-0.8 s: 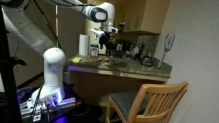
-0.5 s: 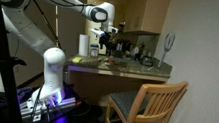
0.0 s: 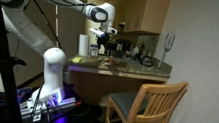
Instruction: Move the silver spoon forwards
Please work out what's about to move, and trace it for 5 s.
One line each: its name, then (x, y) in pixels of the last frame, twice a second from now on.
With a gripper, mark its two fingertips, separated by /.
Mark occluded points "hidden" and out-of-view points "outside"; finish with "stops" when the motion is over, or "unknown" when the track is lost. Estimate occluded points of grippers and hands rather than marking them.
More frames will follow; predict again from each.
gripper: (106, 54)/(100, 50) (104, 53)/(96, 48) (100, 53)/(92, 47) (96, 53)/(87, 47) (108, 37)/(99, 34) (109, 31)/(101, 29) (100, 40)/(92, 38) (97, 49)/(89, 48) (100, 55)/(93, 53) (101, 56)/(94, 55) (101, 58)/(95, 57)

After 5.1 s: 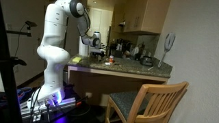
silver spoon: (101, 60) (101, 60) (101, 60) (100, 59) (98, 54) (93, 53) (88, 56) (86, 58) stops
gripper: (102, 59)/(95, 58) (103, 60)/(96, 59) (100, 60)/(97, 59) (99, 60)/(97, 59) (99, 54)/(97, 53) (93, 53)/(90, 52) (86, 59)/(83, 57) (86, 58)/(83, 57) (86, 58)/(83, 57) (85, 57)/(82, 57) (92, 50)/(90, 50)

